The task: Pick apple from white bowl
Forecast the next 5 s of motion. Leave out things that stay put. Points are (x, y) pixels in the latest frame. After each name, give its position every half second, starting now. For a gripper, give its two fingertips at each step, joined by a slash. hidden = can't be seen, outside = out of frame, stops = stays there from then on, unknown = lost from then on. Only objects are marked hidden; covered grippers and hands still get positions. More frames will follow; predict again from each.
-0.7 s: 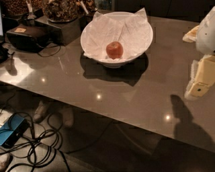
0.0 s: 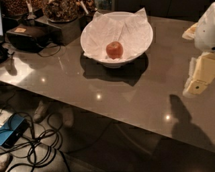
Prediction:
robot gripper with yellow fingers: (188, 95)/(183, 37) (170, 81)/(166, 28) (152, 67)/(148, 19) (139, 56)/(136, 14) (133, 51)/(134, 14) (126, 46)/(129, 14) (120, 44)/(125, 16) (116, 45)/(122, 20) (113, 47)/(118, 24) (112, 49)/(116, 28) (112, 51)/(116, 31)

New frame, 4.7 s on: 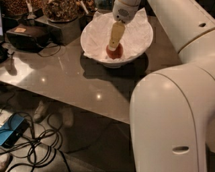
red apple: (115, 50) (115, 50) (115, 50) (115, 50) (115, 50) (115, 50) (114, 50) (114, 50) (111, 49) (109, 48) (108, 48)
robot gripper with yellow fingers: (112, 49)/(116, 29) (112, 52)/(116, 32) (112, 55)/(115, 35) (112, 58)/(115, 38) (113, 58)/(116, 41) (114, 59)/(117, 45) (114, 59)/(117, 46) (114, 59)/(116, 47) (111, 58)/(114, 45) (110, 57)/(113, 44) (109, 57)/(112, 43)

